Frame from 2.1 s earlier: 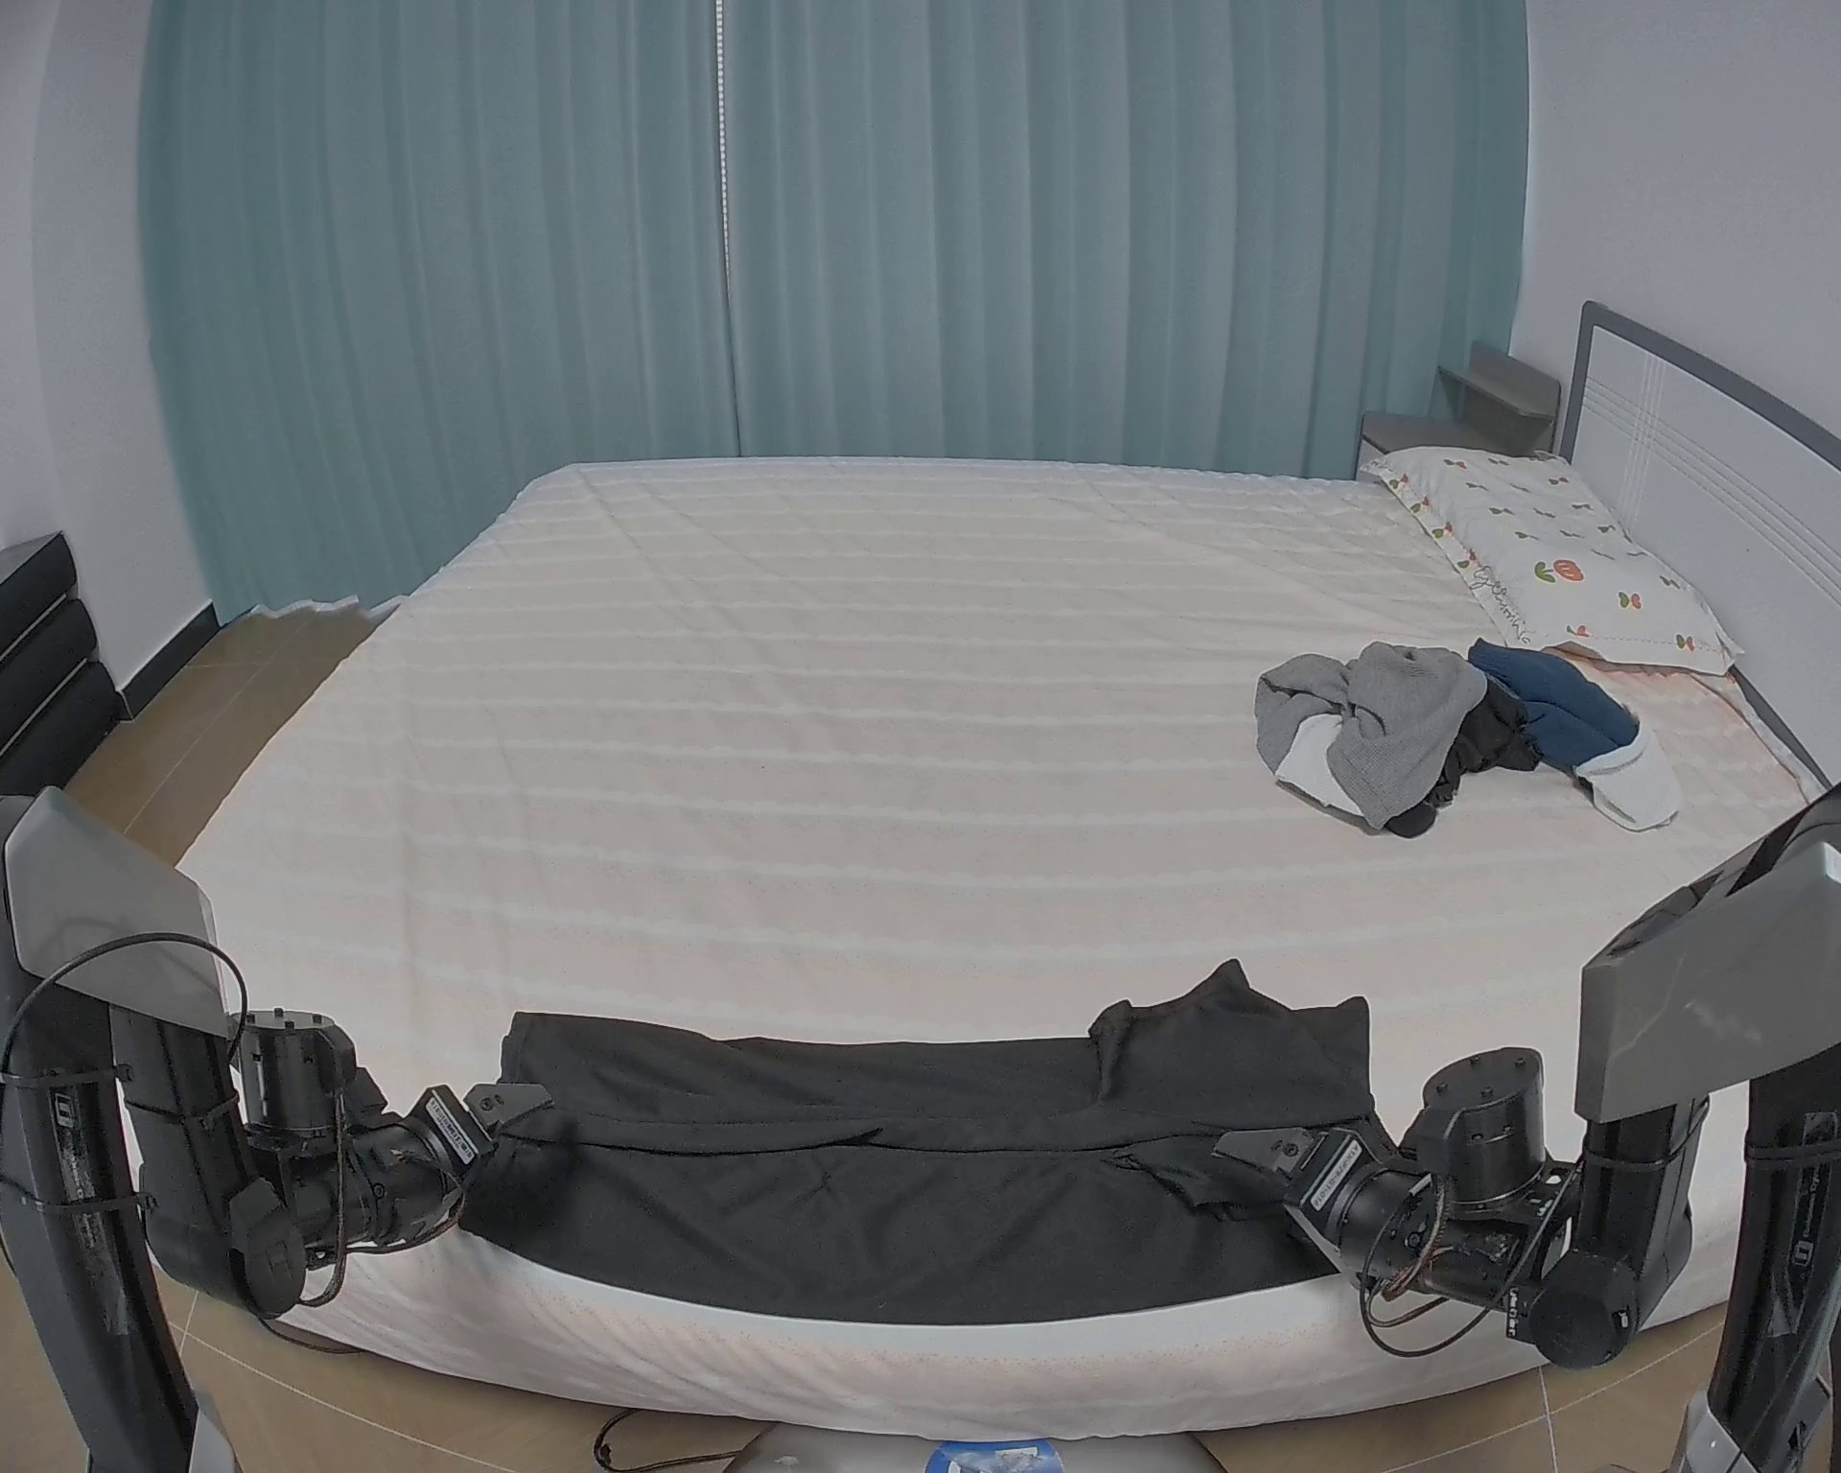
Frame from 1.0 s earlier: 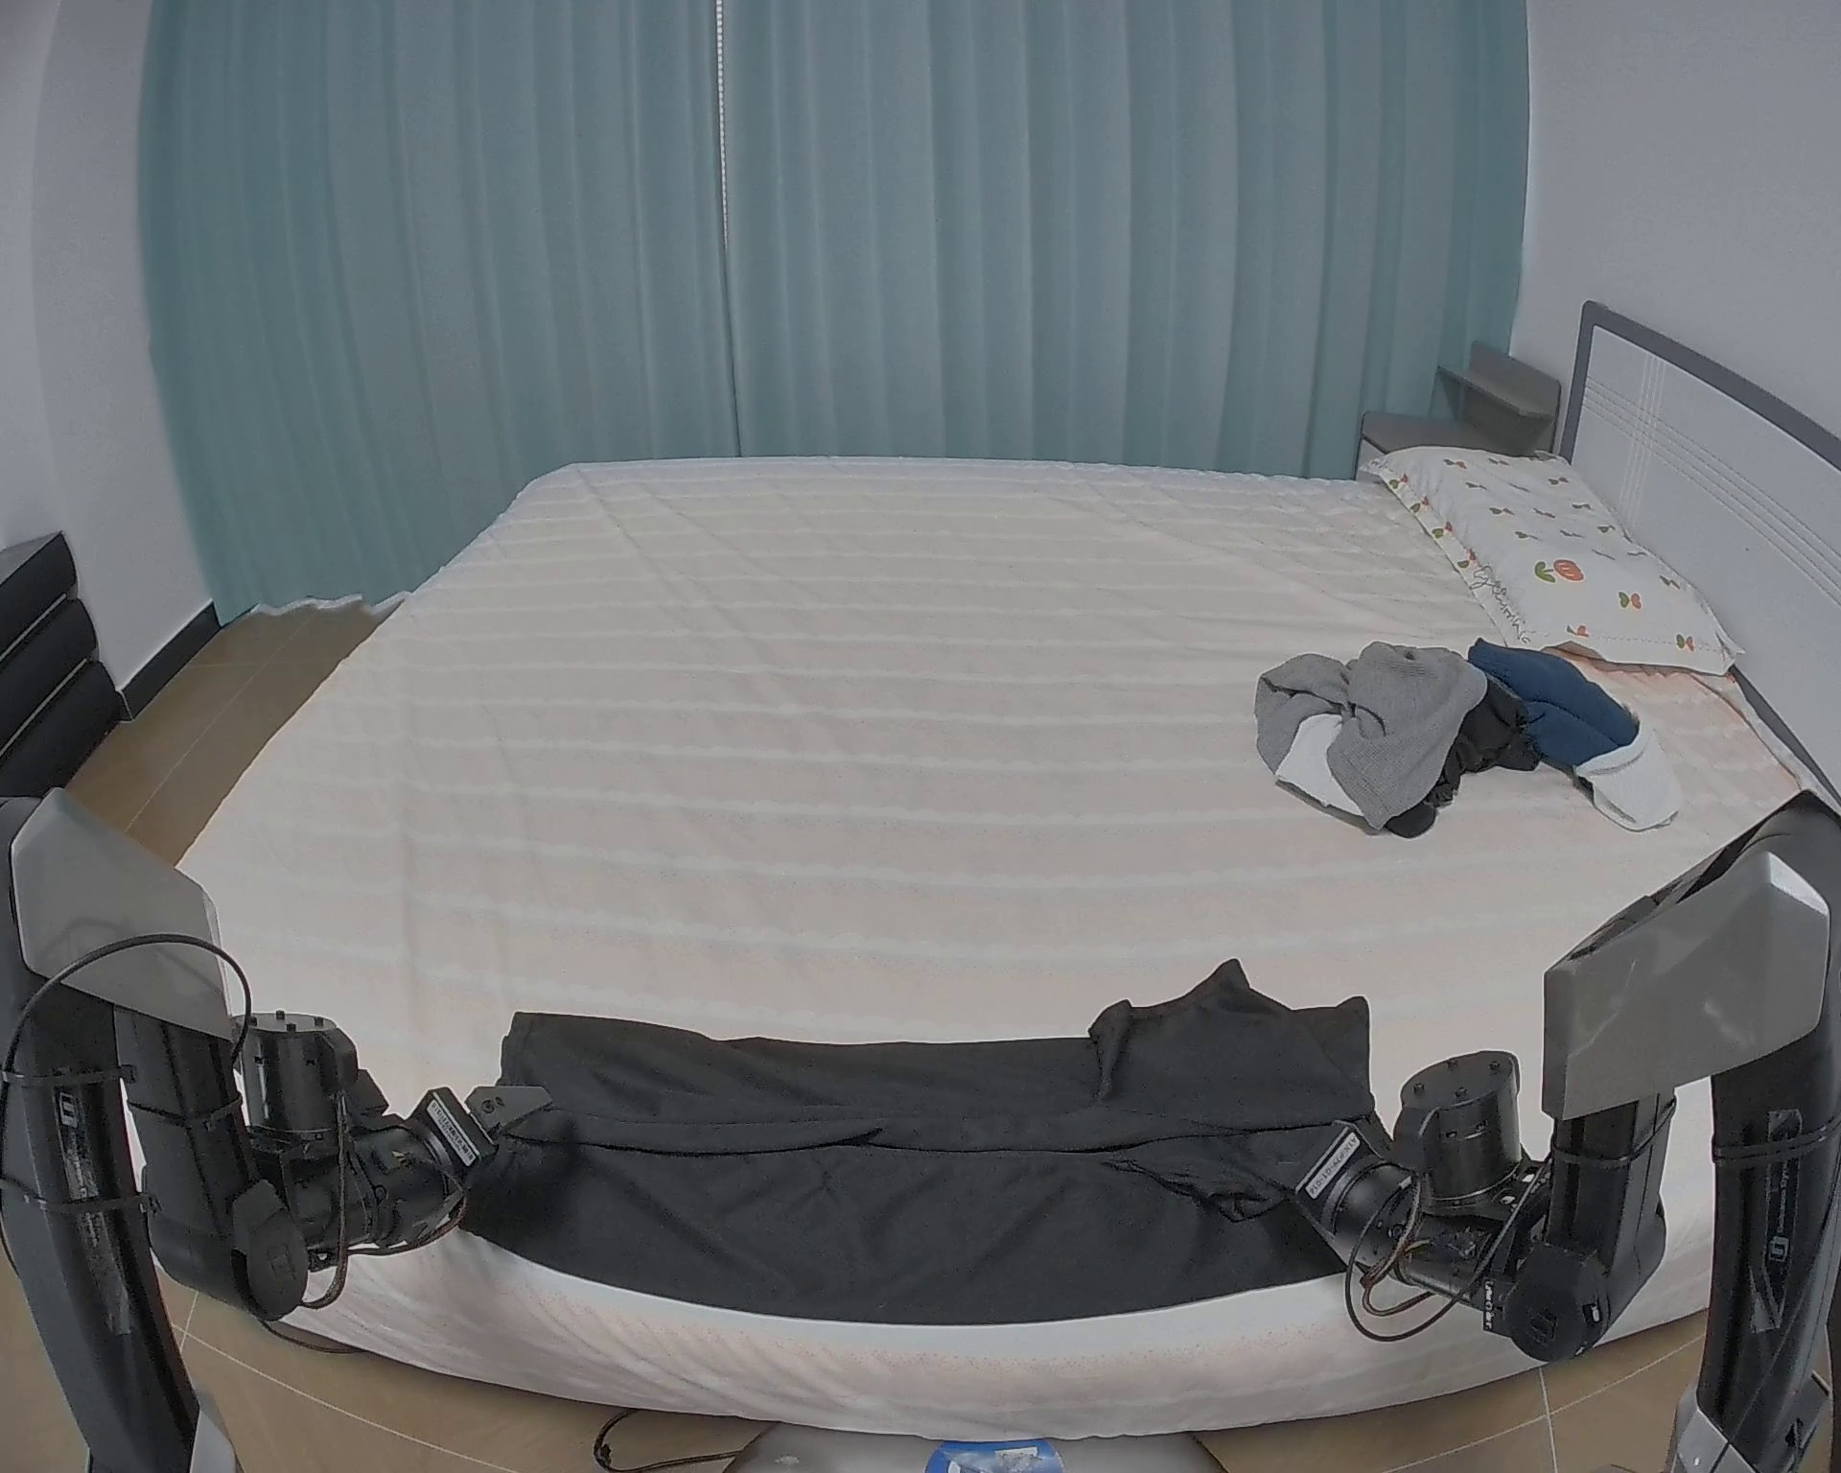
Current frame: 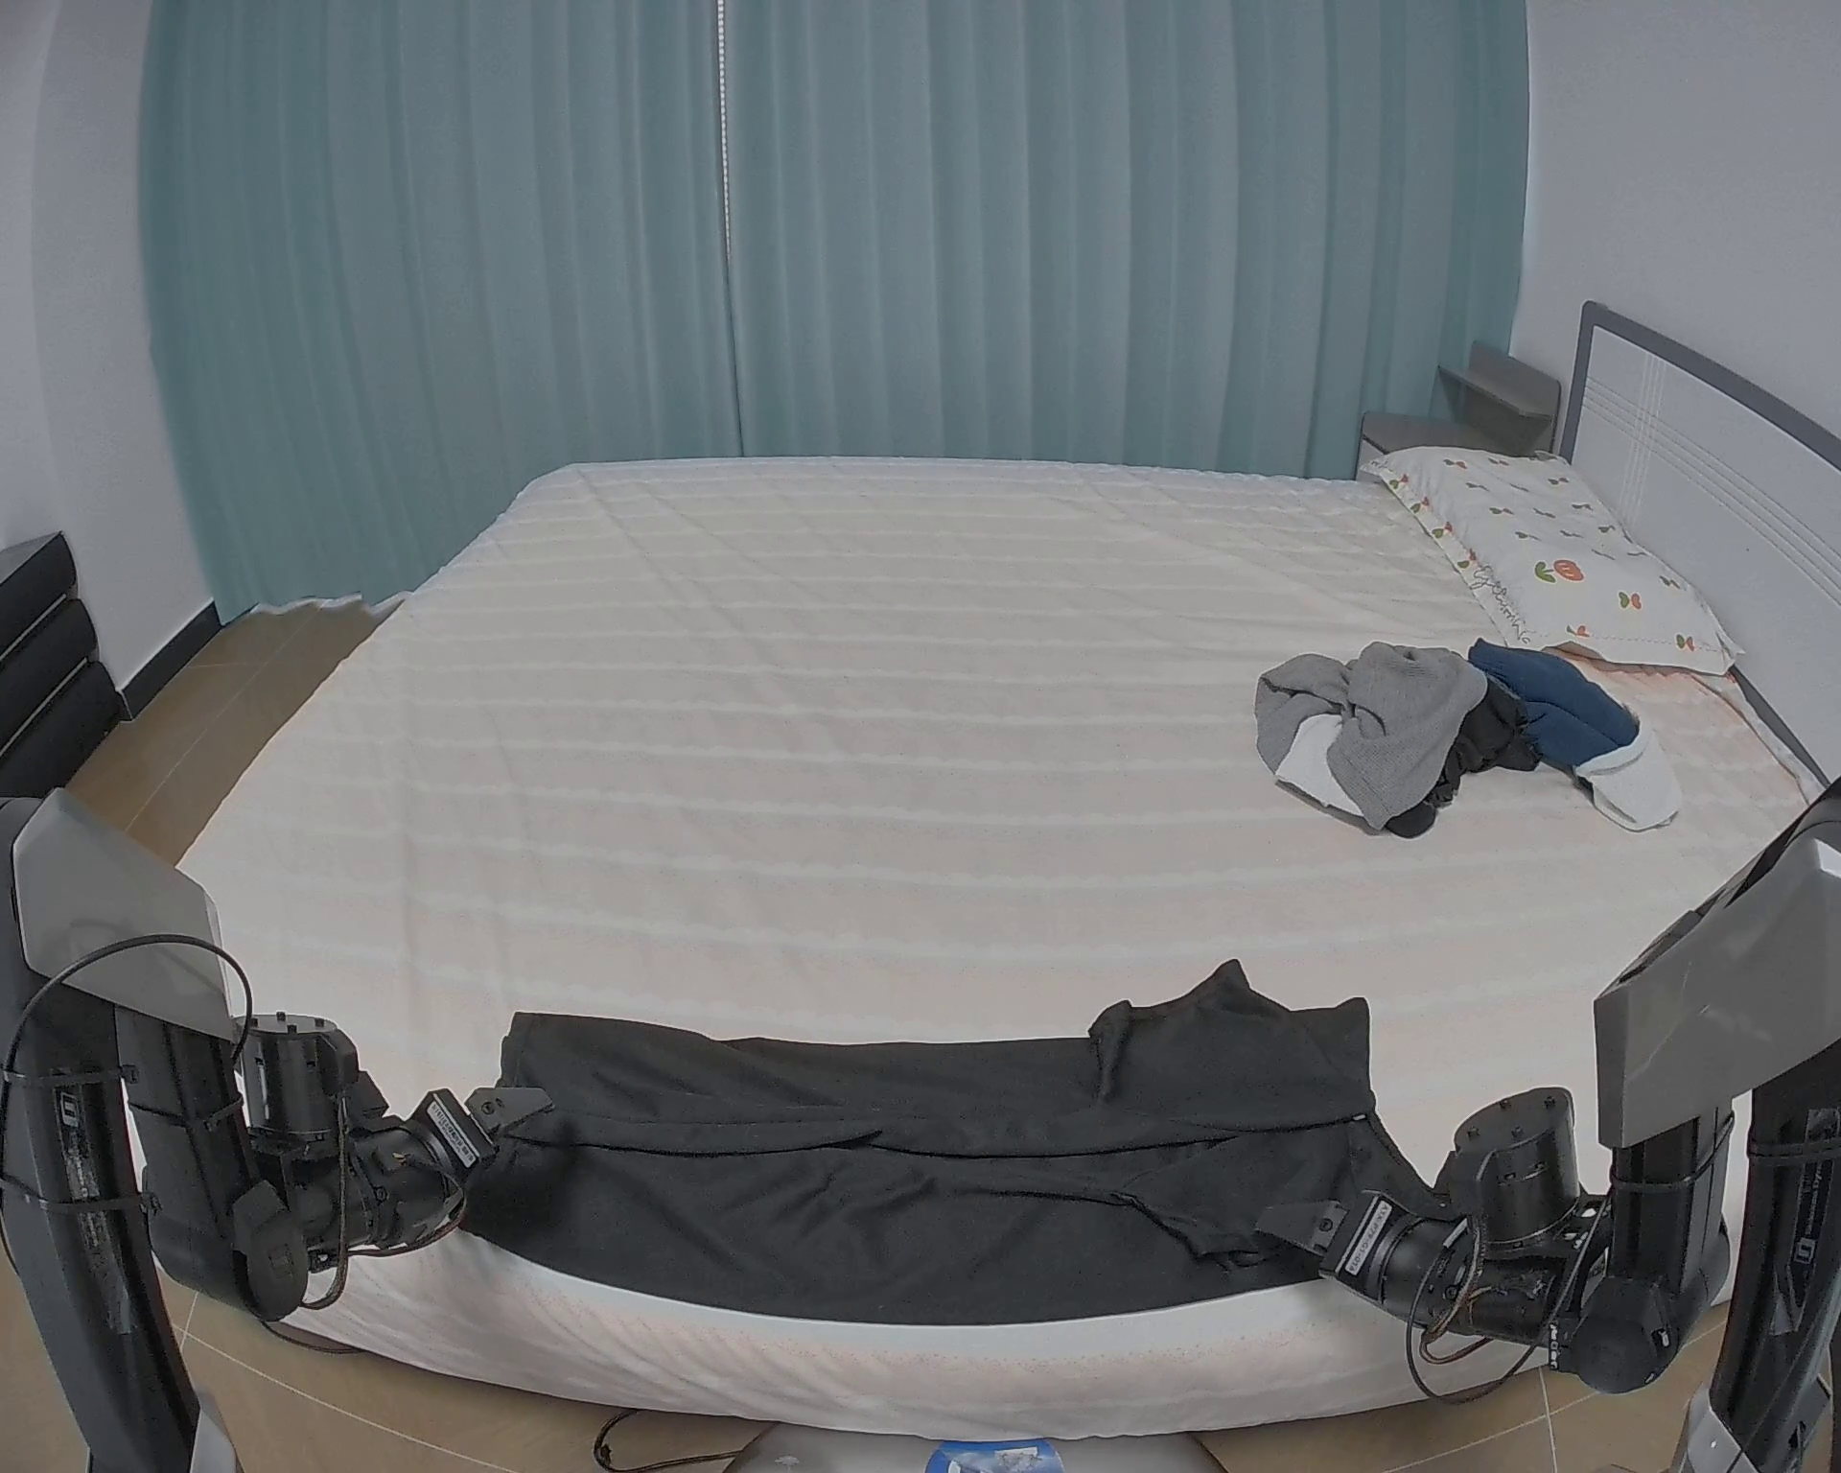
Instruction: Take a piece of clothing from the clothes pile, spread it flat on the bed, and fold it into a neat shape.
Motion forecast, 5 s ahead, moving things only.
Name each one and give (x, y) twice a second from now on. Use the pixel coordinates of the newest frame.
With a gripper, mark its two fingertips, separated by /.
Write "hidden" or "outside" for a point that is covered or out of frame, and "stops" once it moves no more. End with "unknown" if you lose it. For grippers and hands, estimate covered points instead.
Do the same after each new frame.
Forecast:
black shirt: (952, 1162) (952, 1162) (952, 1162) (952, 1163) (952, 1168) (952, 1172) (952, 1191) stops
robot's left gripper: (476, 1178)/(544, 1102) (476, 1178)/(544, 1102) (476, 1178)/(544, 1102) (476, 1178)/(544, 1102) (477, 1177)/(540, 1096) (472, 1159)/(531, 1072) (458, 1127)/(519, 1042) (461, 1140)/(547, 1076) (500, 1130)/(529, 1111) (497, 1073)/(502, 1069) (492, 1040)/(497, 1035)
robot's right gripper: (1271, 1205)/(1347, 1253) (1293, 1123)/(1360, 1197) (1266, 1140)/(1339, 1208) (1286, 1169)/(1366, 1228) (1299, 1068)/(1371, 1135) (1292, 1012)/(1358, 1083) (1292, 1037)/(1359, 1108) (1290, 1048)/(1357, 1118) (1291, 1052)/(1359, 1122) (1297, 1040)/(1371, 1111) (1287, 1052)/(1369, 1124)

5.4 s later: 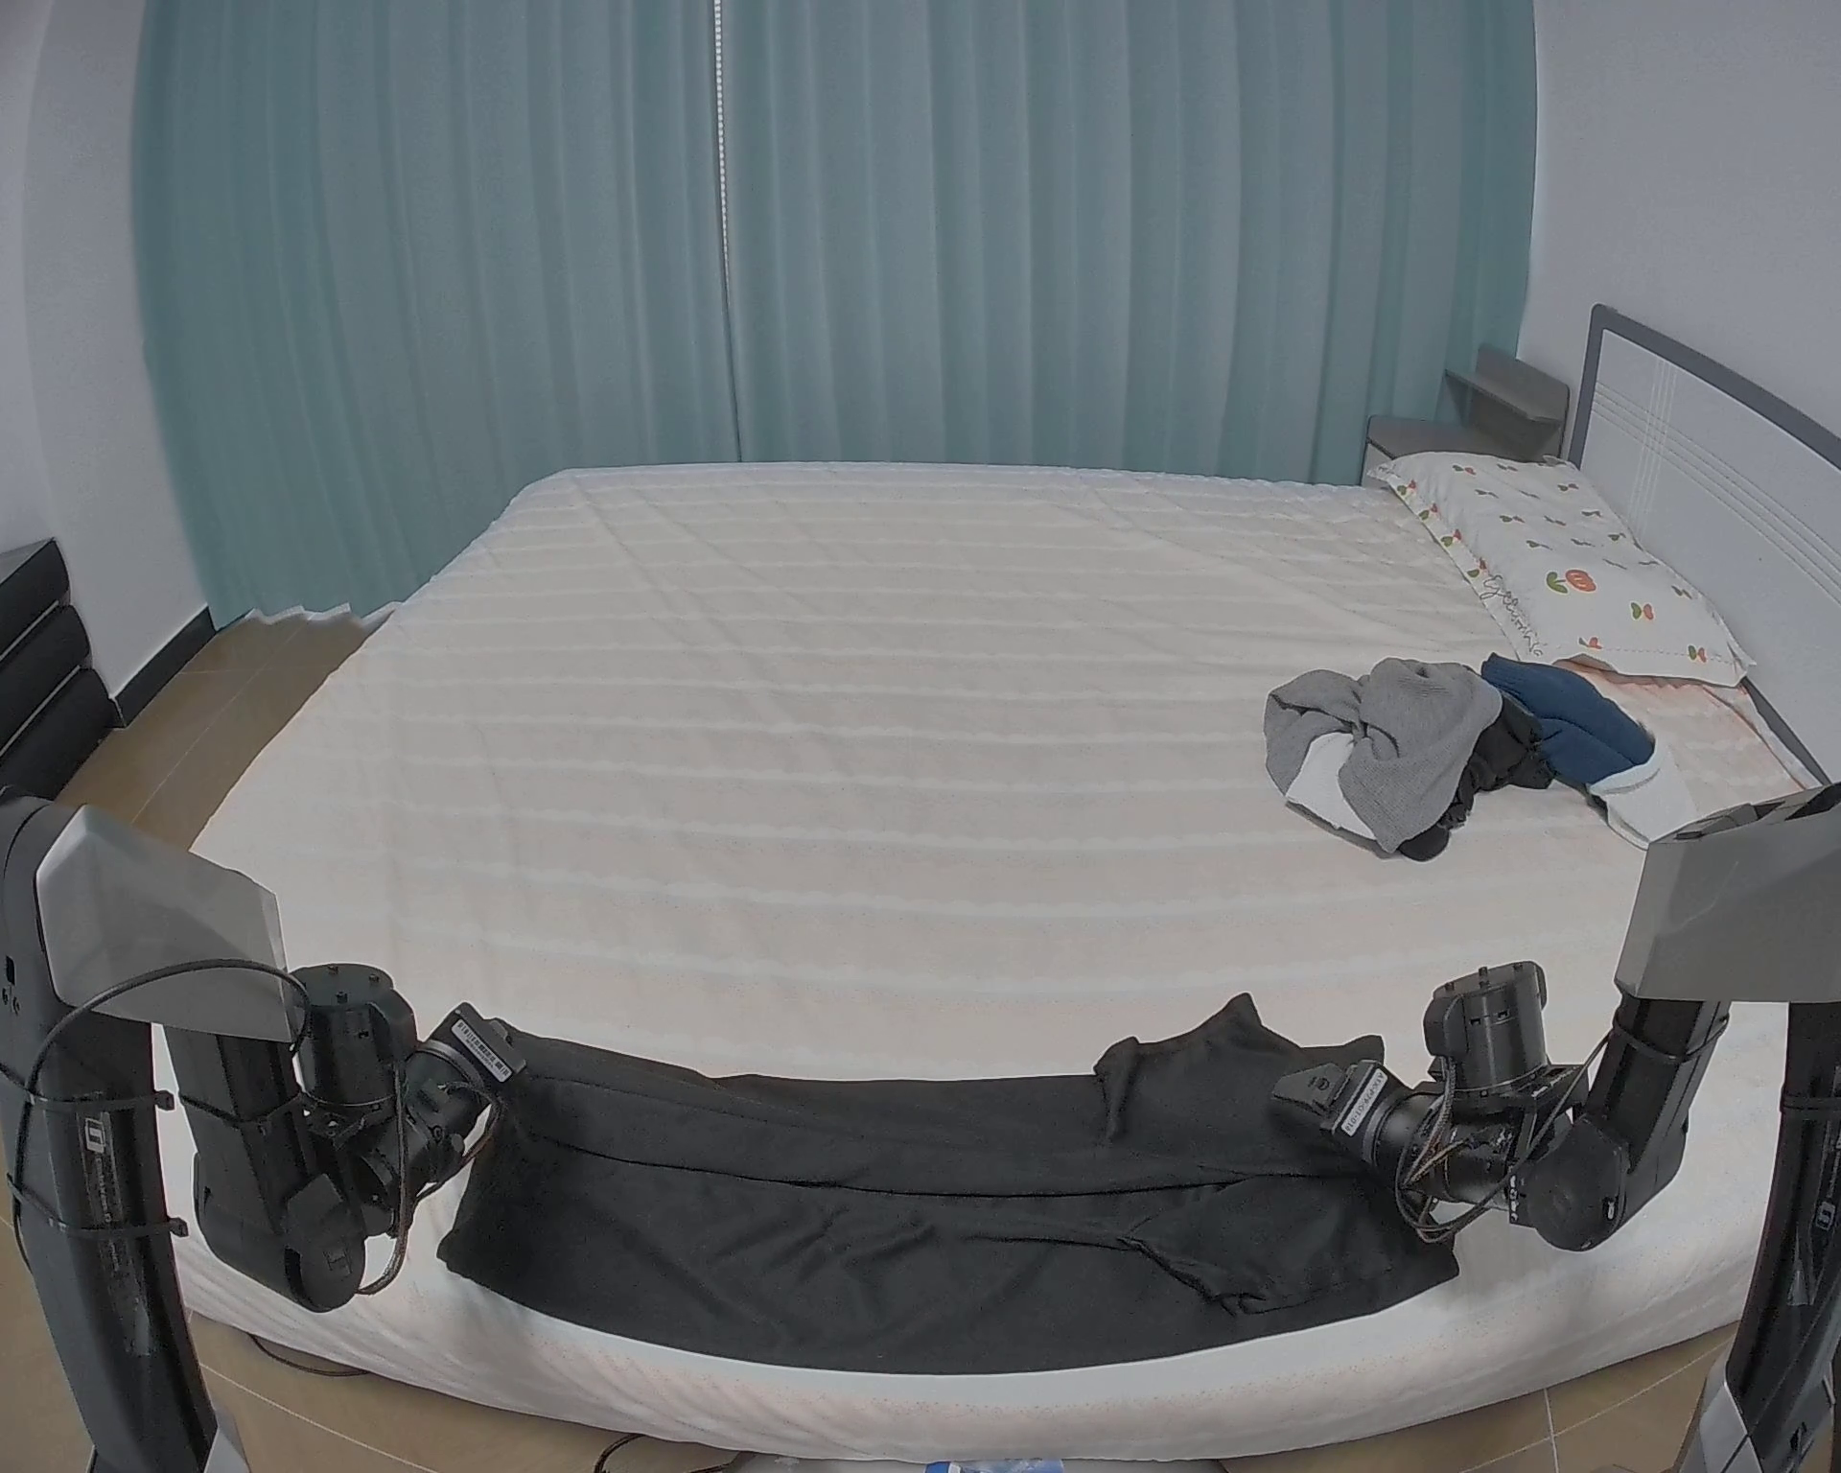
black shirt: (949, 1197) (949, 1196) (949, 1195) (949, 1194) (949, 1194) (949, 1194) (949, 1194) (949, 1194) (948, 1190) (943, 1166) (938, 1136)
robot's left gripper: (491, 1037)/(496, 1032) (492, 1039)/(497, 1034) (492, 1040)/(497, 1036) (488, 1033)/(492, 1028) (475, 1013)/(479, 1009) (476, 1021)/(481, 1017) (481, 1038)/(486, 1033) (481, 1037)/(486, 1033) (481, 1032)/(486, 1028) (475, 940)/(480, 936) (458, 904)/(462, 899)
robot's right gripper: (1285, 1075)/(1369, 1145) (1288, 1074)/(1373, 1145) (1318, 1084)/(1403, 1156) (1332, 1104)/(1345, 1114) (1350, 1035)/(1354, 1039) (1319, 1059)/(1391, 1127) (1294, 1075)/(1375, 1153) (1304, 1096)/(1343, 1132) (1332, 1074)/(1337, 1079) (1328, 901)/(1332, 907) (1329, 933)/(1333, 939)

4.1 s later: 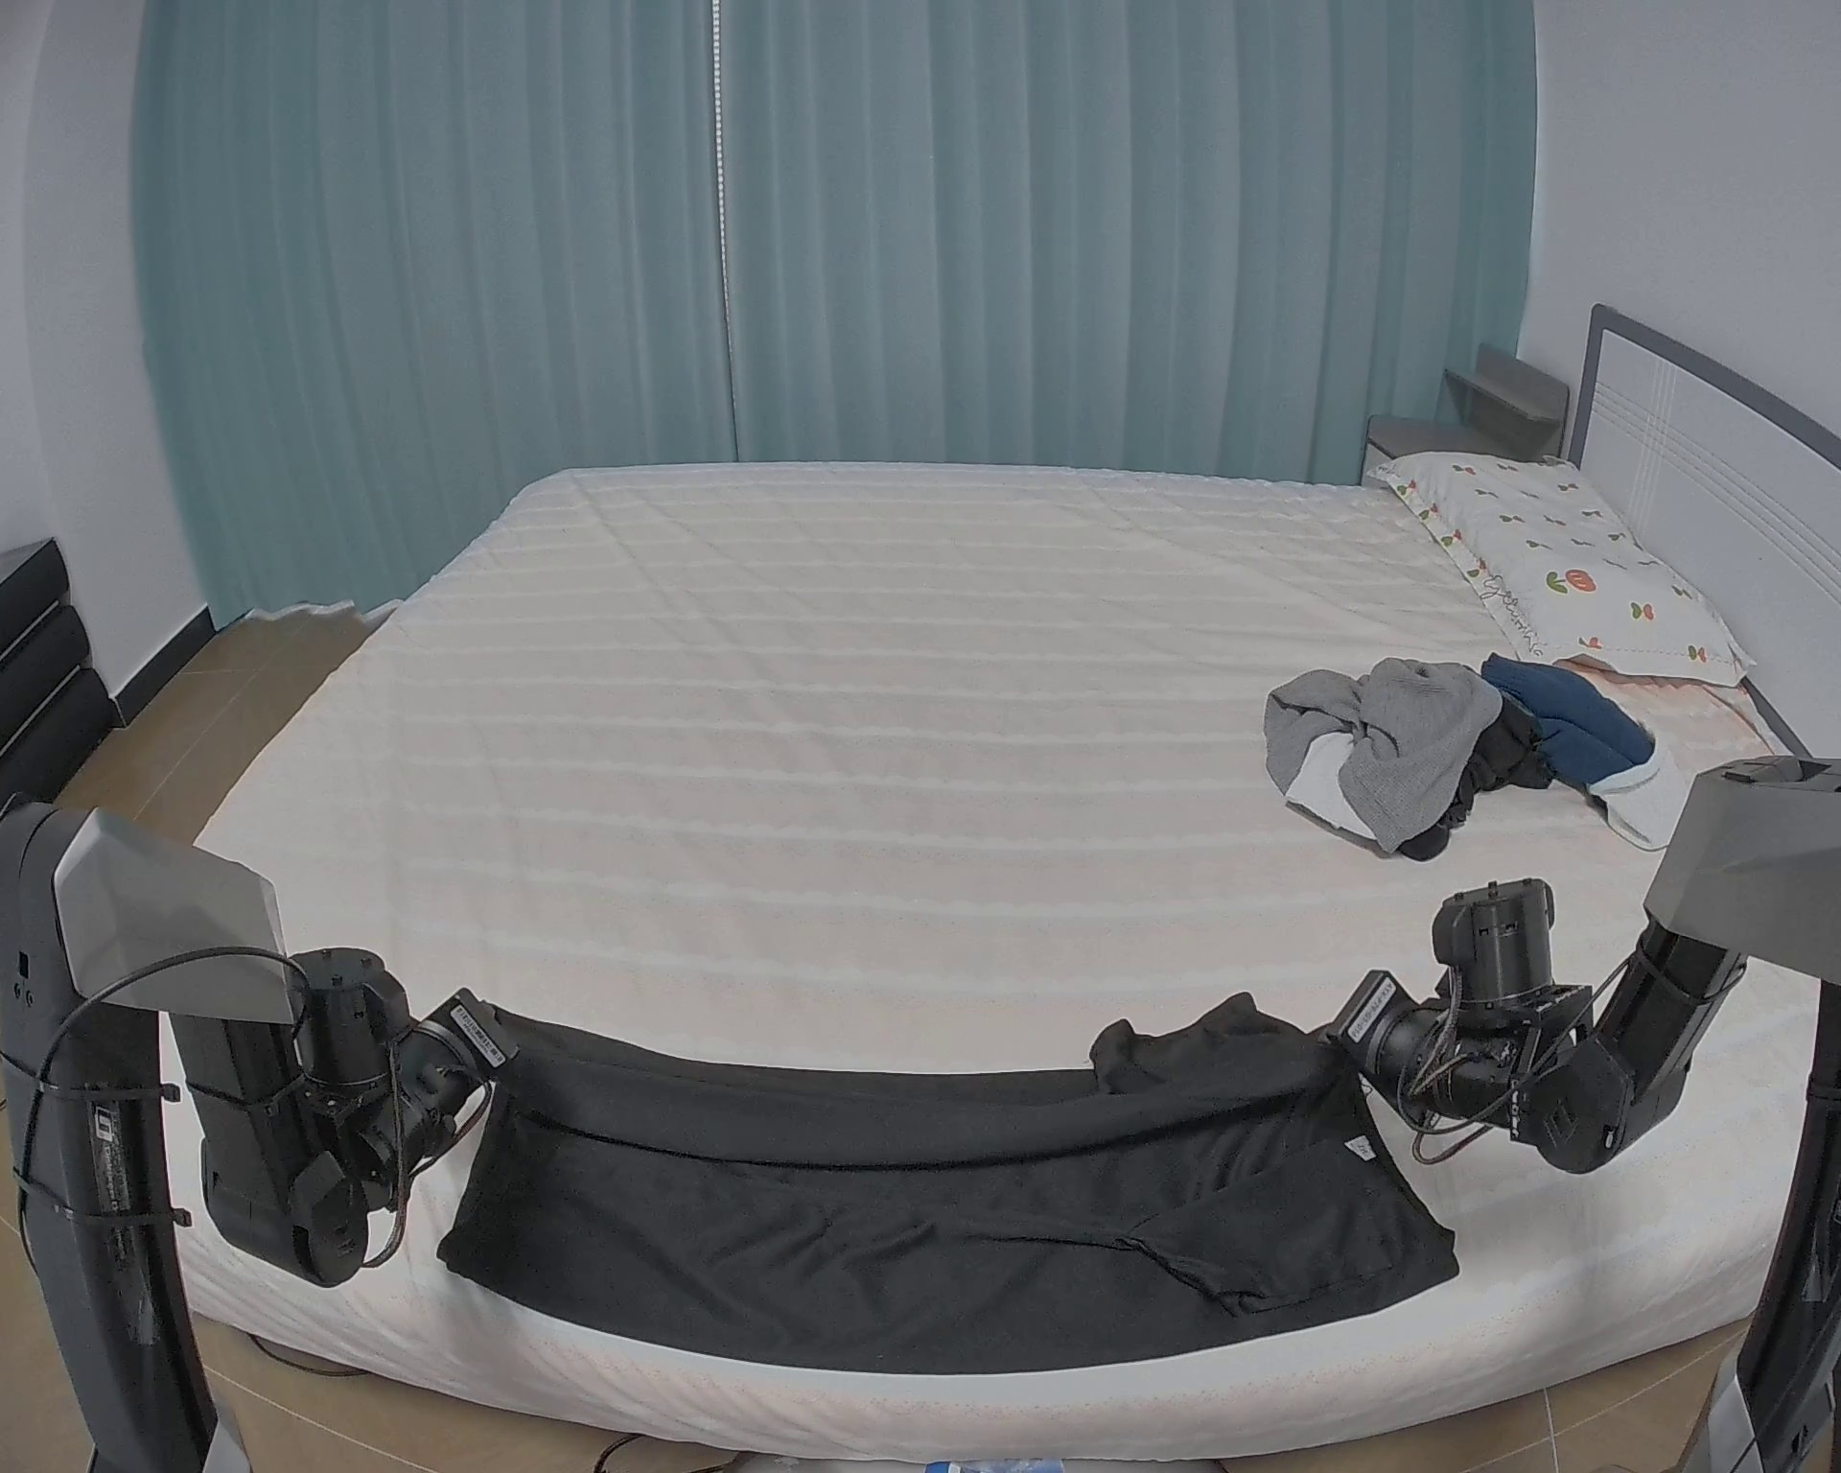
black shirt: (946, 1188) (941, 1158) (937, 1139) (936, 1146) (939, 1184) (952, 1206) stops
robot's left gripper: (480, 1015)/(485, 1011) (473, 923)/(478, 918) (459, 904)/(463, 899) (462, 895)/(466, 890) (448, 991)/(454, 988) (461, 1117)/(467, 1115) (404, 1120)/(501, 1090) (439, 1066)/(517, 1002) (503, 1043)/(517, 1032) (492, 1022)/(496, 1018) (483, 1017)/(492, 1006)
robot's right gripper: (1332, 1025)/(1336, 1030) (1328, 884)/(1332, 890) (1338, 933)/(1342, 938) (1342, 929)/(1346, 935) (1351, 1027)/(1356, 1031) (1346, 1123)/(1354, 1128) (1322, 1083)/(1398, 1136) (1332, 1054)/(1391, 1124) (1315, 1085)/(1374, 1155) stops

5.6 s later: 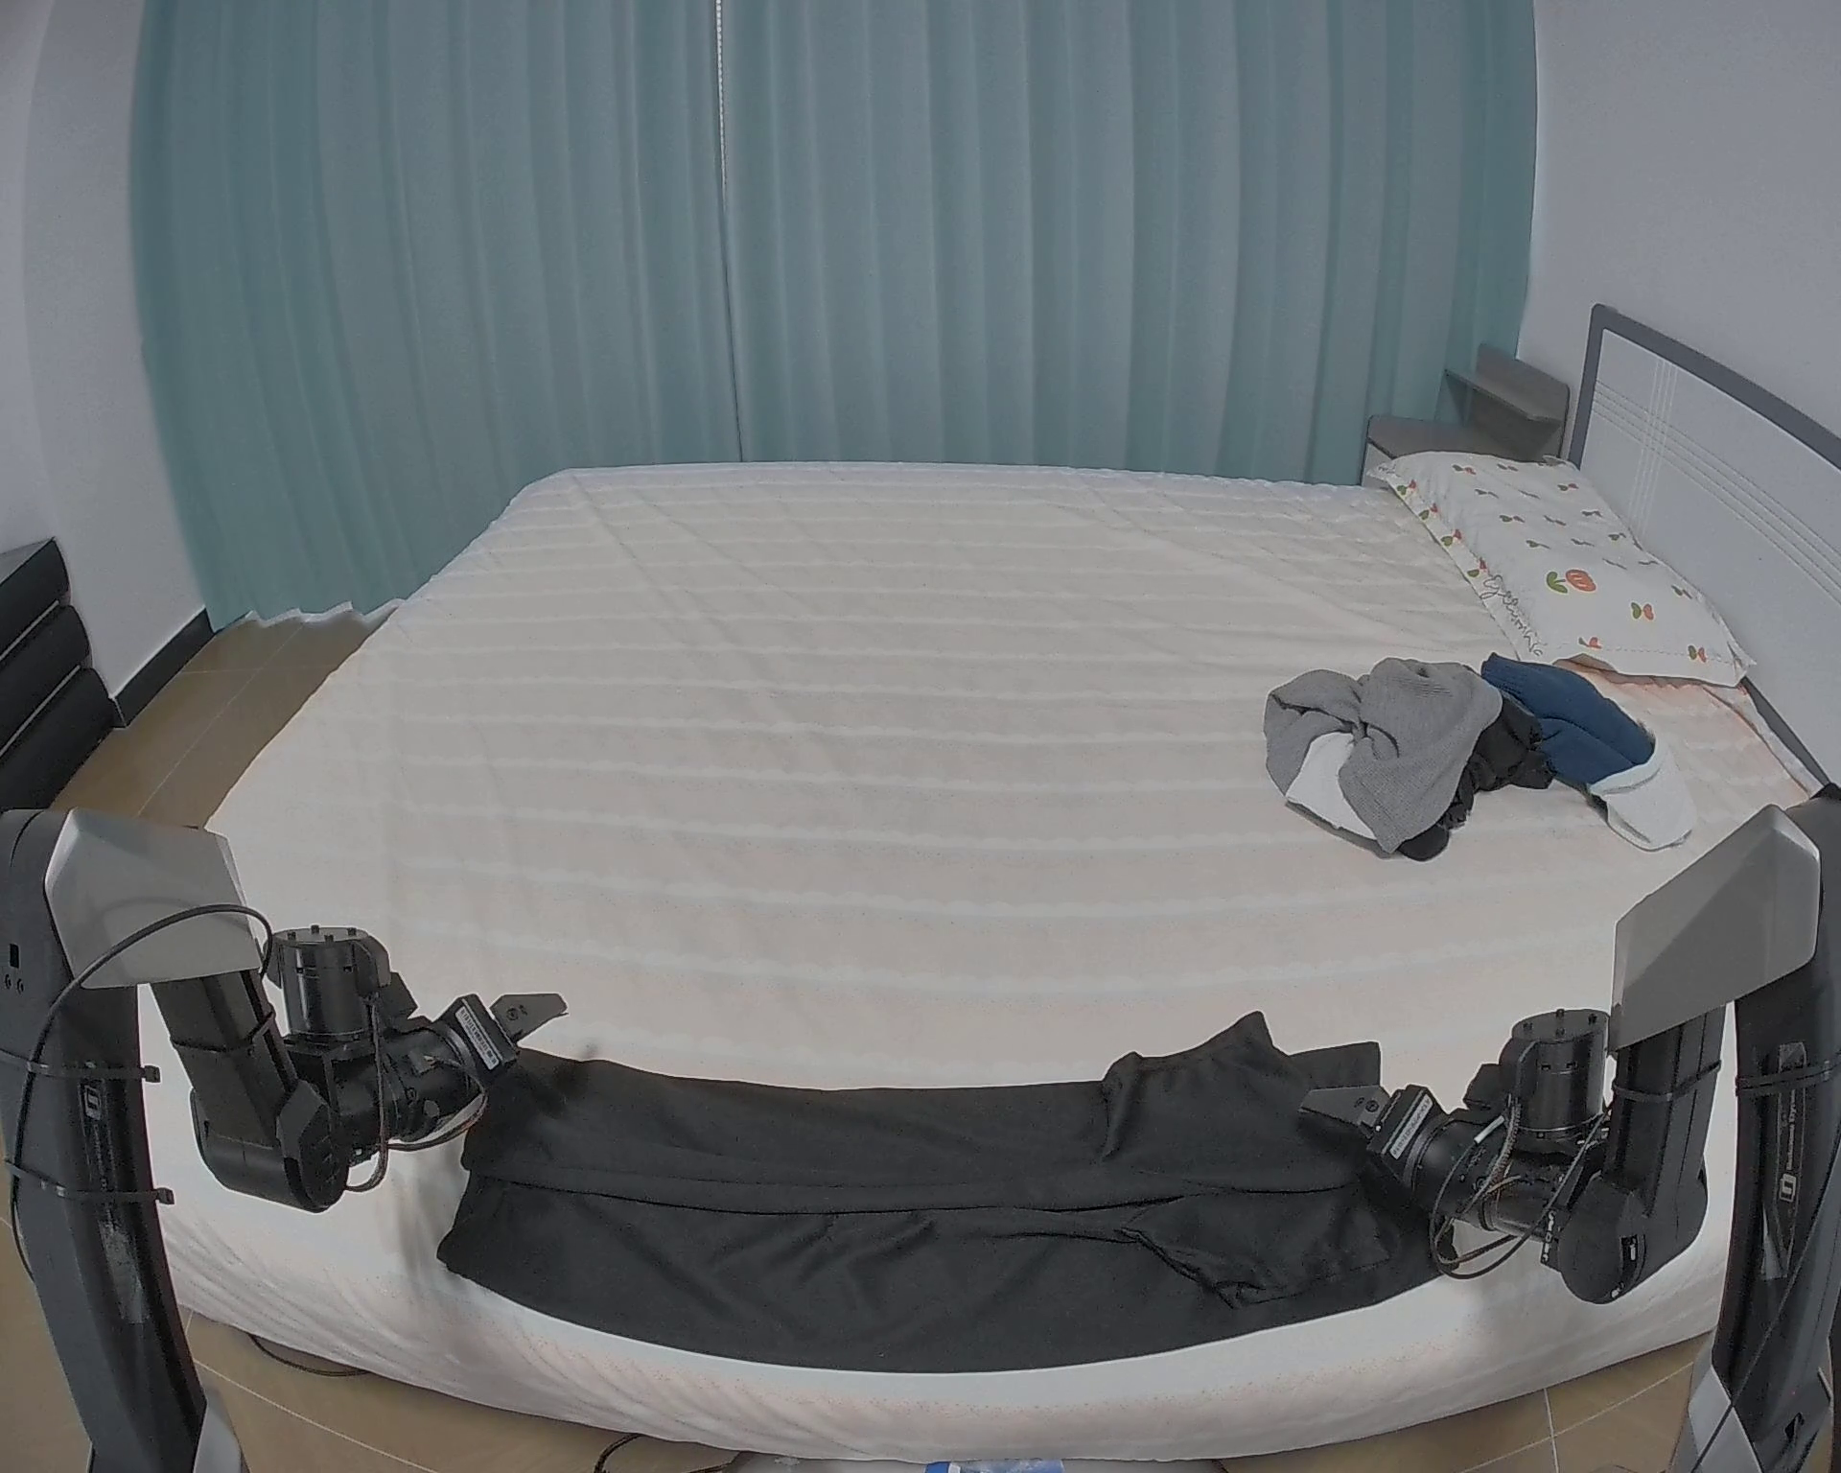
black shirt: (952, 1206) (952, 1206) (948, 1201) (946, 1200) (946, 1200) (946, 1145) stops
robot's left gripper: (486, 1069)/(558, 1005) (514, 1049)/(520, 1044) (490, 1029)/(495, 1025) (465, 1058)/(518, 1011) (439, 1084)/(507, 1017) (438, 1101)/(508, 1036) (456, 1174)/(541, 1131) (477, 1166)/(483, 1164) (456, 1184)/(463, 1183) (397, 1169)/(500, 1150) (426, 1098)/(510, 1059)
robot's right gripper: (1313, 1091)/(1372, 1160) (1312, 1091)/(1372, 1161) (1312, 1092)/(1372, 1161) (1315, 1089)/(1373, 1160) (1348, 1047)/(1395, 1130) (1343, 1055)/(1391, 1138) stops

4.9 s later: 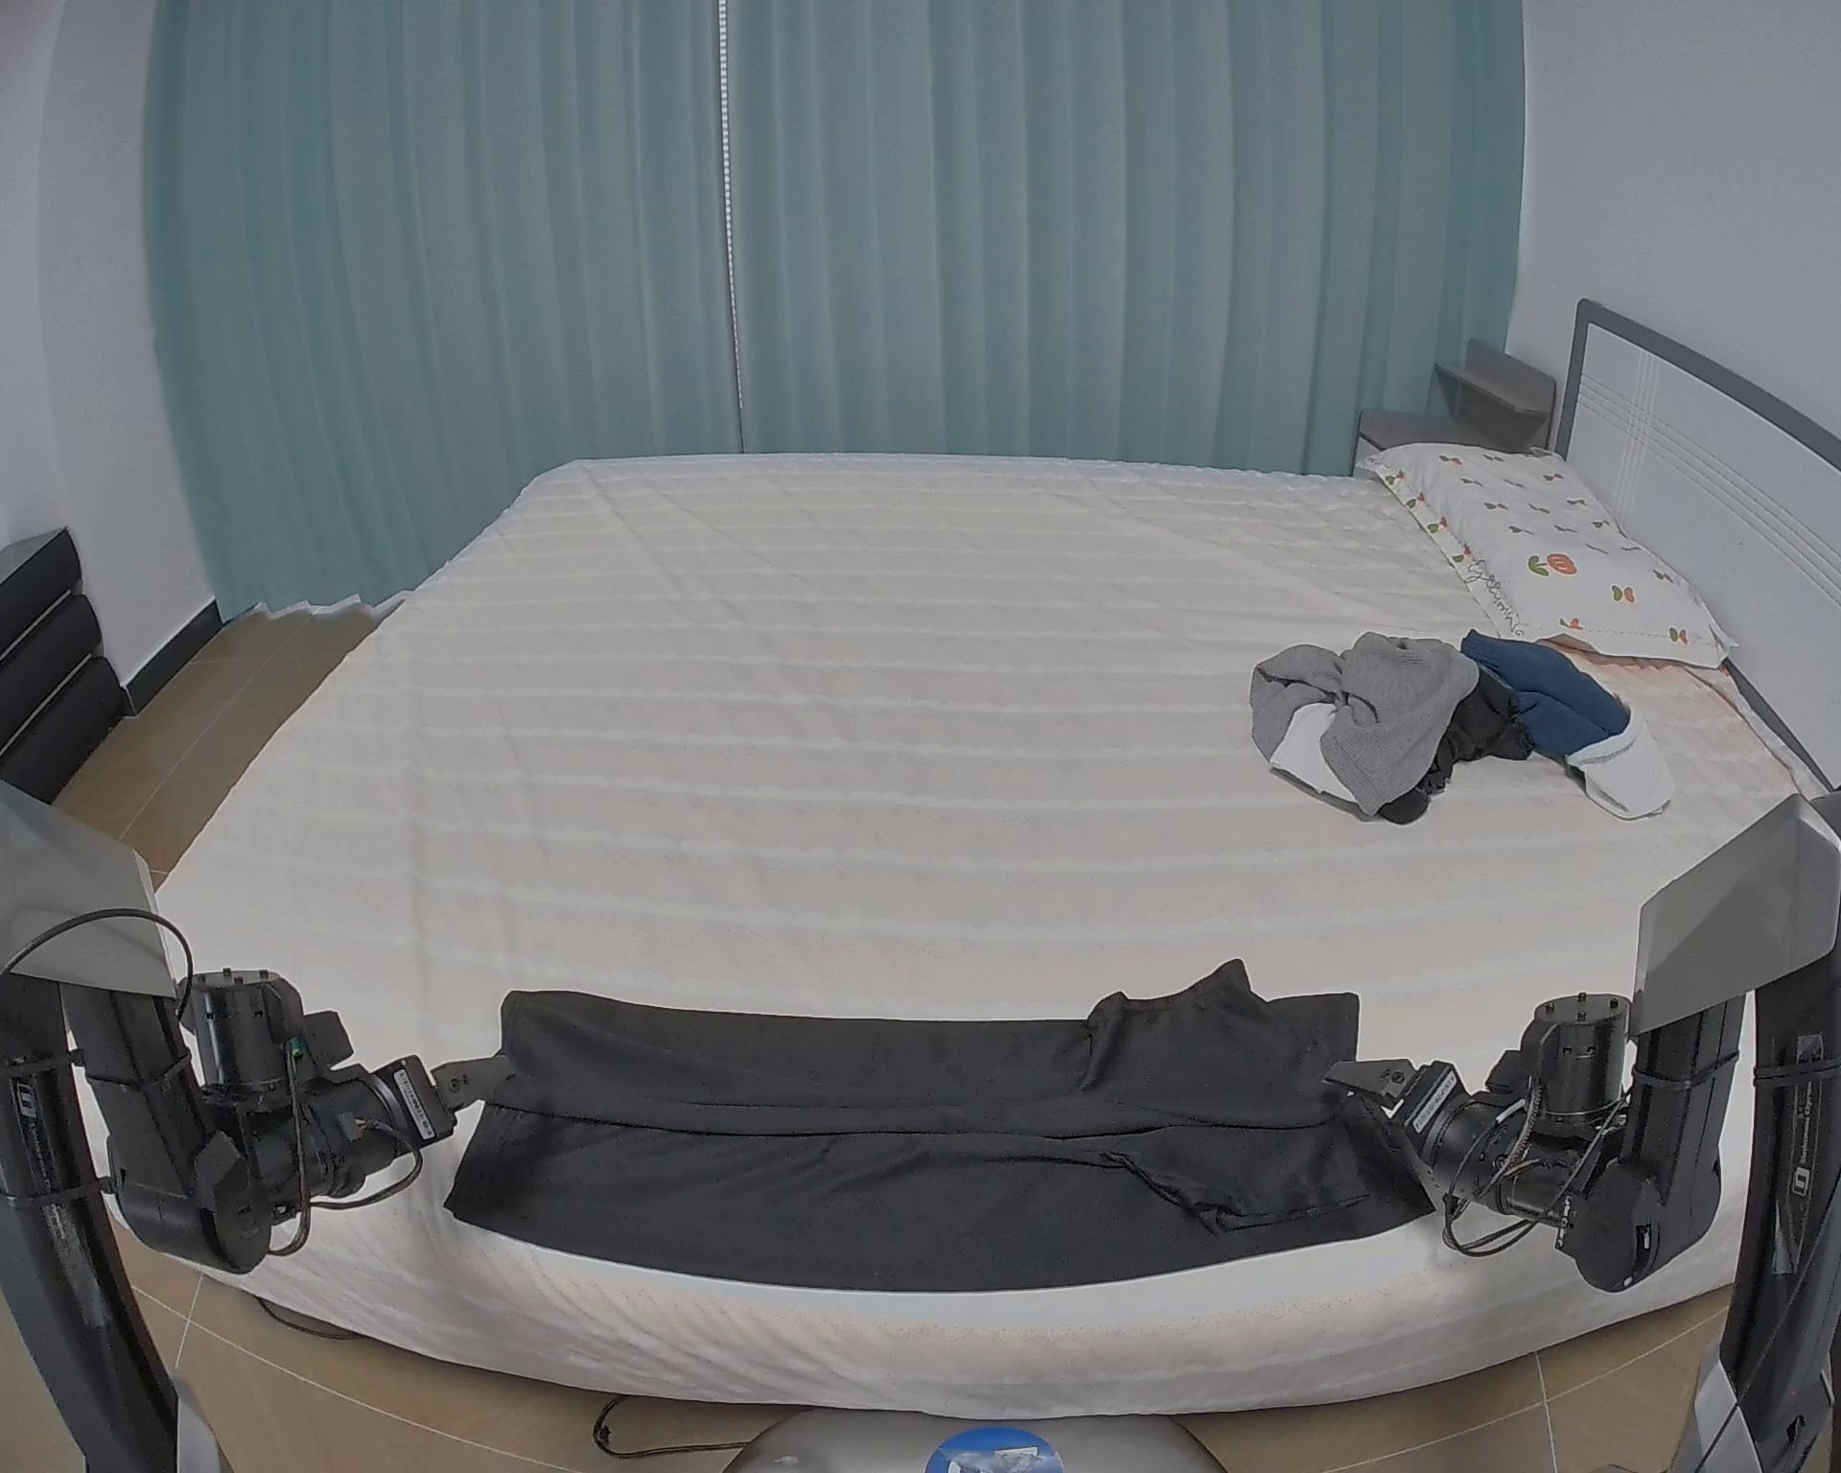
black shirt: (941, 1133) (941, 1133) (941, 1133) (941, 1133) (941, 1133) (941, 1133) (942, 1133) (943, 1131) (941, 1118) (941, 1100) (944, 1090)
robot's left gripper: (417, 1105)/(503, 1067) (444, 1066)/(534, 1039) (463, 1101)/(555, 1103) (489, 1109)/(583, 1116) (497, 1110)/(593, 1120) (493, 1106)/(588, 1115) (511, 1112)/(579, 1111) (539, 1099)/(546, 1098) (535, 1094)/(542, 1092) (542, 1056)/(549, 1053) (567, 1024)/(573, 1021)

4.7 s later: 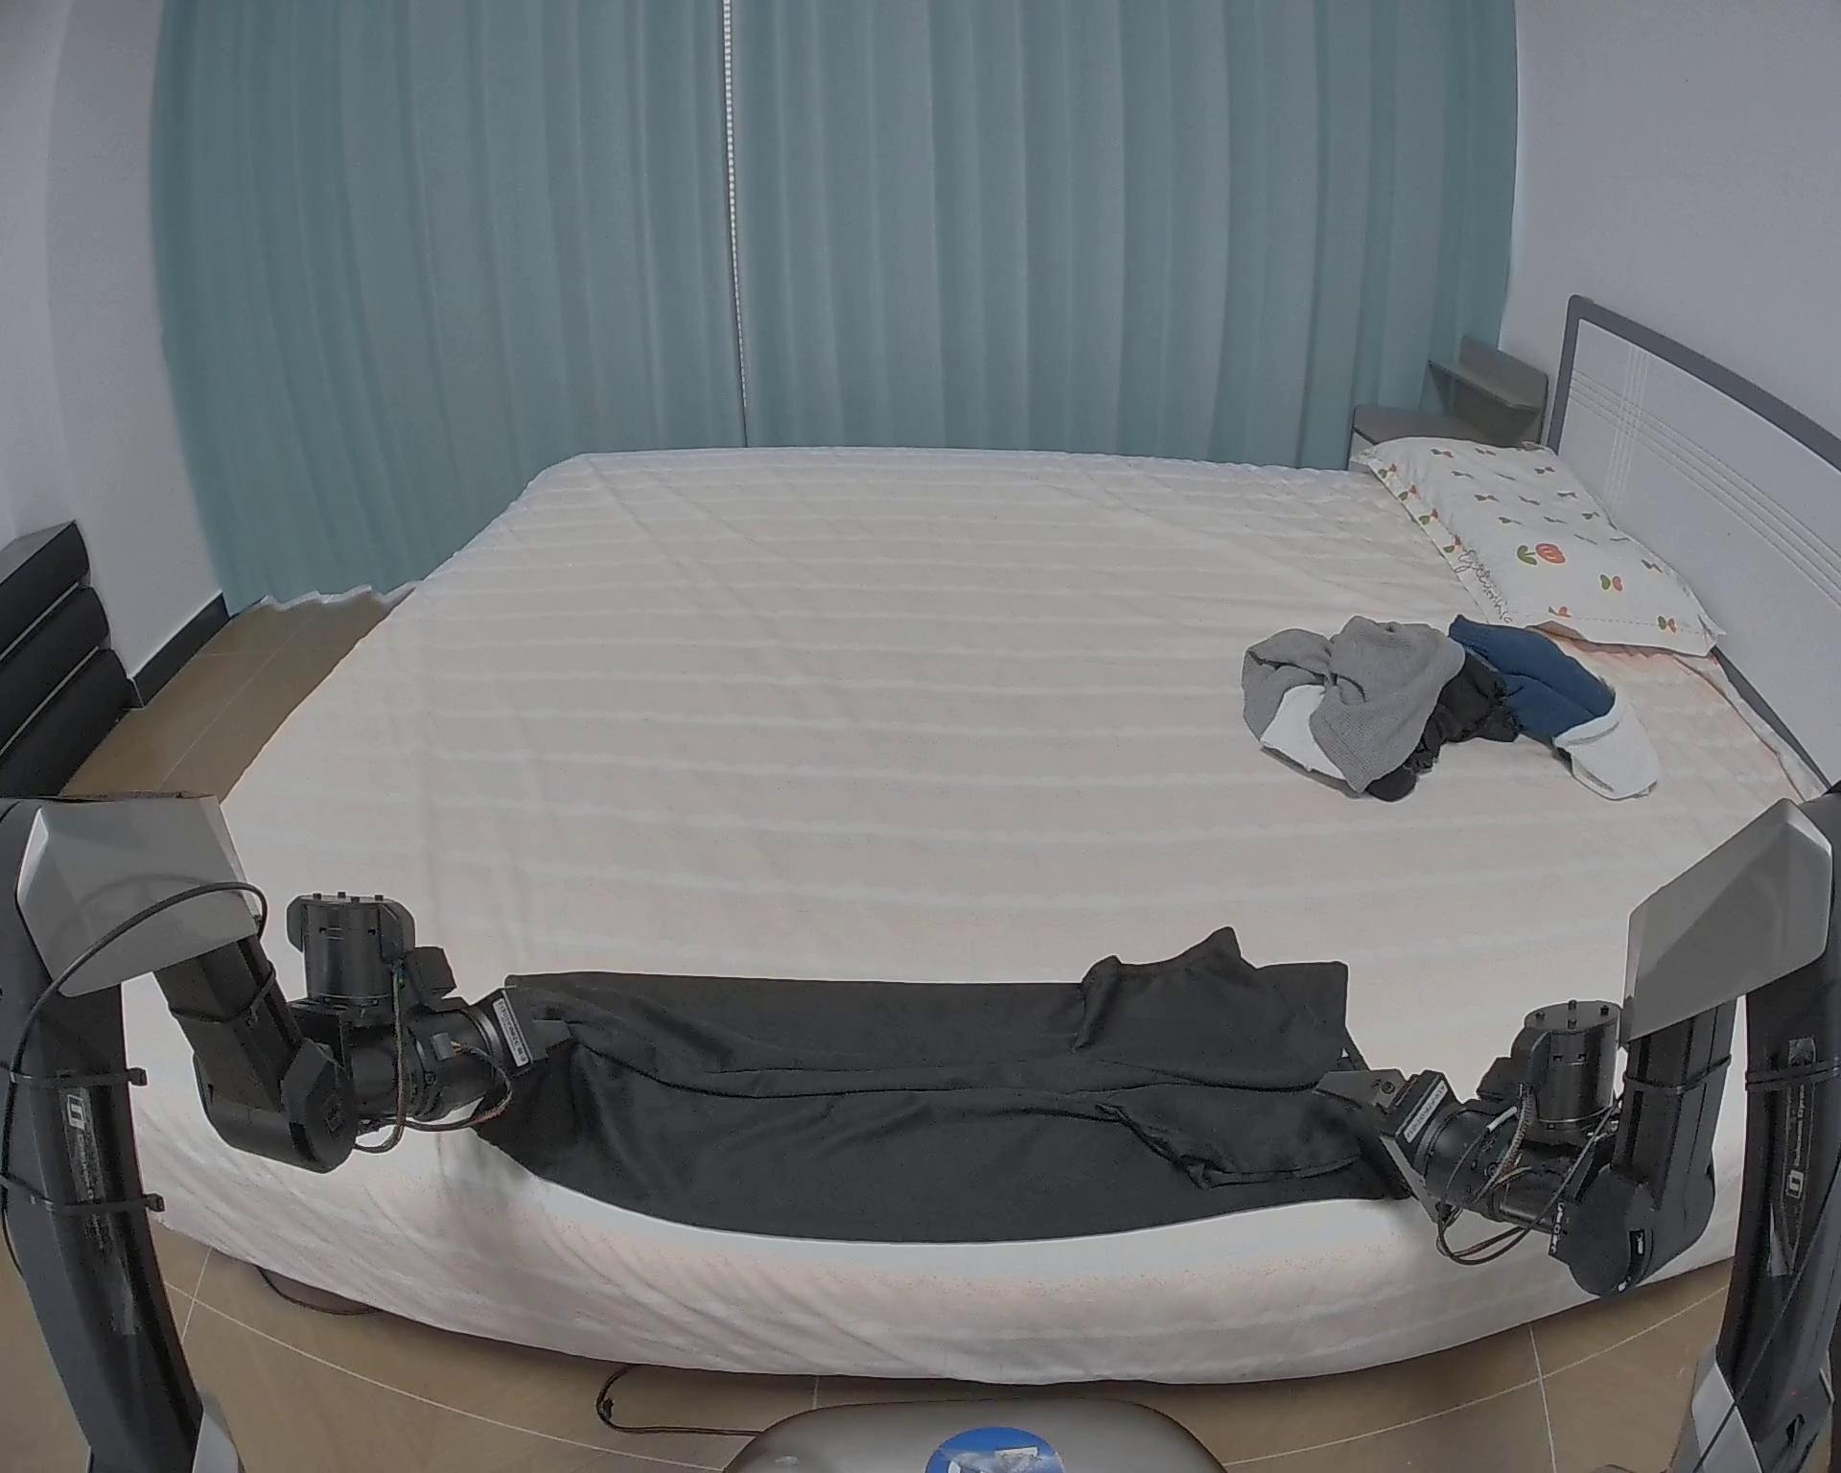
black shirt: (941, 1090) (946, 1090) (920, 1096) (845, 1100) (769, 1104) (736, 1110) (713, 1116) (713, 1110) (705, 1105) (800, 1107) (935, 1110)
robot's left gripper: (555, 1035)/(562, 1032) (571, 1023)/(577, 1020) (582, 1019)/(589, 1016) (646, 1011)/(655, 1009) (723, 993)/(733, 991) (800, 995)/(810, 994) (767, 1043)/(905, 1026) (659, 1067)/(782, 1003) (591, 1068)/(687, 974) (552, 1106)/(629, 1002) (561, 1125)/(626, 1015)
robot's right gripper: (1327, 1074)/(1379, 1153) (1328, 1075)/(1379, 1154) (1328, 1074)/(1379, 1153) (1327, 1075)/(1379, 1153) (1326, 1081)/(1380, 1157) (1325, 1089)/(1381, 1162) (1323, 1092)/(1381, 1164) (1322, 1095)/(1381, 1166) (1322, 1096)/(1381, 1167) (1315, 1072)/(1376, 1141) (1184, 1020)/(1264, 1075)

